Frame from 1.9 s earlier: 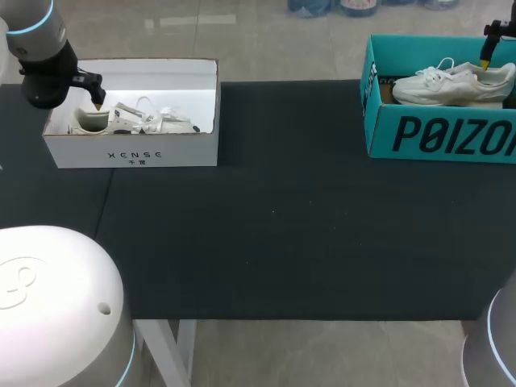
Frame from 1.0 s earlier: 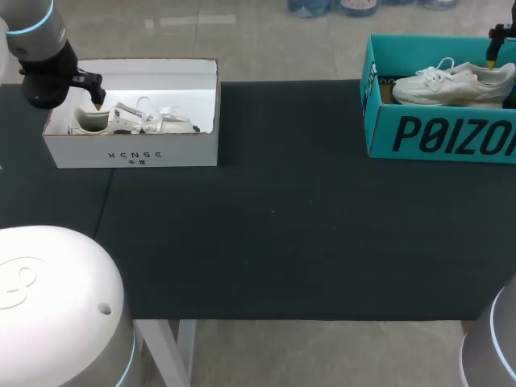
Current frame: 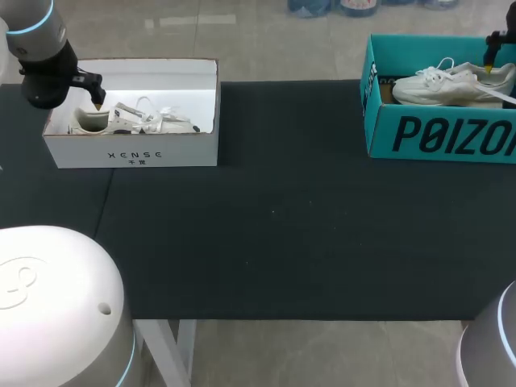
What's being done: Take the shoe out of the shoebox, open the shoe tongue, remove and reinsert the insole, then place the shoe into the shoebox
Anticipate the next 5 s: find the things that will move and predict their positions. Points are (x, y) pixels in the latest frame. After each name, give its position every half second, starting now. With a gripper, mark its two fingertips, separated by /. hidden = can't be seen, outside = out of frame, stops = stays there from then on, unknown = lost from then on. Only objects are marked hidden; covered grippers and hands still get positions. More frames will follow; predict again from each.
white sneaker: (455, 86) (455, 86) (454, 86) (454, 86) (454, 86) (454, 85) (458, 75) (459, 63) (458, 52) (446, 60) (406, 130)
robot's right gripper: (489, 72)/outside (487, 77)/outside (495, 78)/(514, 80) (495, 80)/outside (495, 76)/outside (508, 75)/(511, 75) (514, 61)/outside outside outside outside (484, 119)/(489, 120)

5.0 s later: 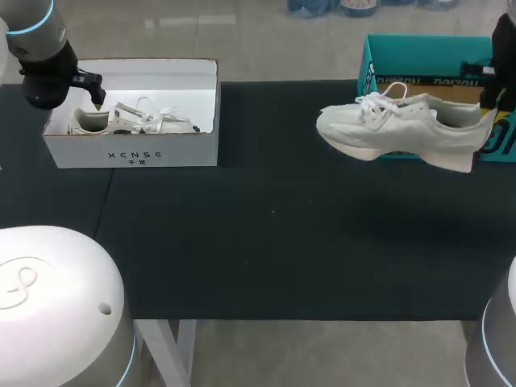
white sneaker: (406, 130) (365, 164) (343, 180) (330, 192) (327, 196) stops
robot's right gripper: (484, 119)/(489, 120) (439, 152)/(443, 152) (411, 169)/(414, 169) (394, 178)/(398, 178) (390, 188)/(394, 188) (385, 180)/(410, 182) (426, 187)/(465, 176) (450, 198)/(470, 176) (447, 202)/(461, 177) (481, 218)/(478, 187) (492, 217)/(487, 186)

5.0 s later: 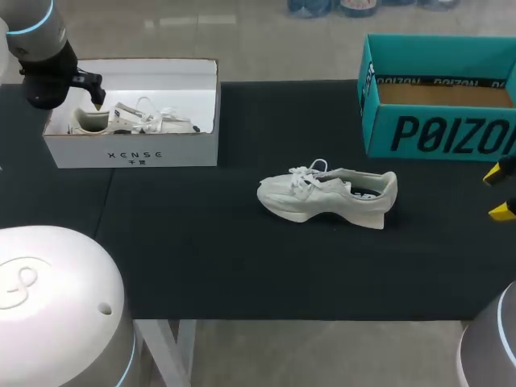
robot's right gripper: (492, 217)/(487, 186) (493, 226)/(487, 193) (479, 229)/(479, 194) (478, 234)/(479, 197) (458, 256)/(463, 218) (439, 253)/(442, 217) (430, 240)/(436, 207) (411, 227)/(418, 195) (405, 222)/(411, 191) (398, 223)/(402, 192) (384, 222)/(387, 192)

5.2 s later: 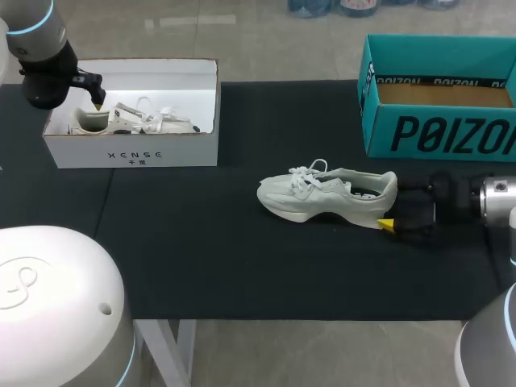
robot's left gripper: (97, 106)/(58, 101) (97, 106)/(58, 101) (97, 106)/(58, 101) (117, 114)/(80, 107) (184, 139)/(144, 135) (215, 151)/(173, 147) (220, 145)/(177, 145) (220, 157)/(179, 174) (211, 152)/(185, 185) (203, 142)/(198, 181) (188, 142)/(202, 175)

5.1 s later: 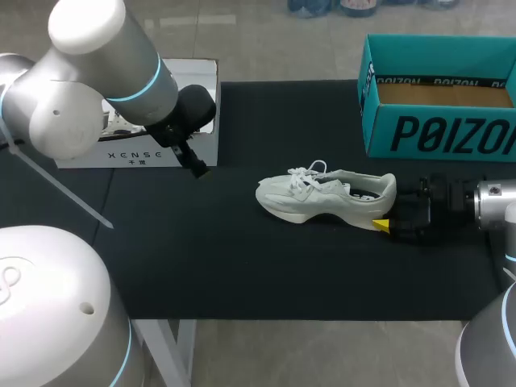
robot's left gripper: (187, 143)/(204, 174) (187, 142)/(219, 158) (218, 159)/(258, 157) (223, 169)/(262, 153) (242, 186)/(282, 181) (269, 168)/(309, 177) (301, 170)/(341, 177) (305, 175)/(344, 184) (315, 176)/(353, 184) (318, 181)/(355, 189) (329, 184)/(345, 188)

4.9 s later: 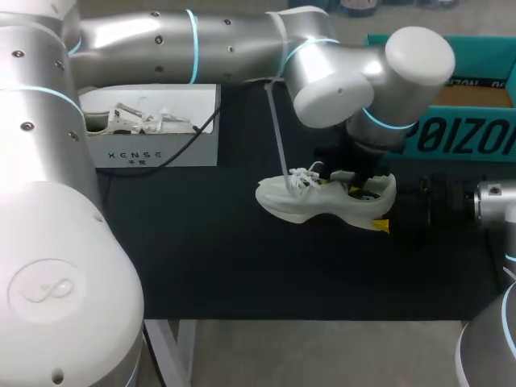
robot's left gripper: (327, 184)/(348, 189) (331, 179)/(332, 179) (303, 166)/(304, 166) (281, 169)/(298, 168) (280, 170)/(318, 160) (305, 165)/(316, 161) (293, 163)/(294, 163) (285, 160)/(309, 151) (290, 156)/(330, 158) (295, 149)/(329, 164) (309, 139)/(334, 163)

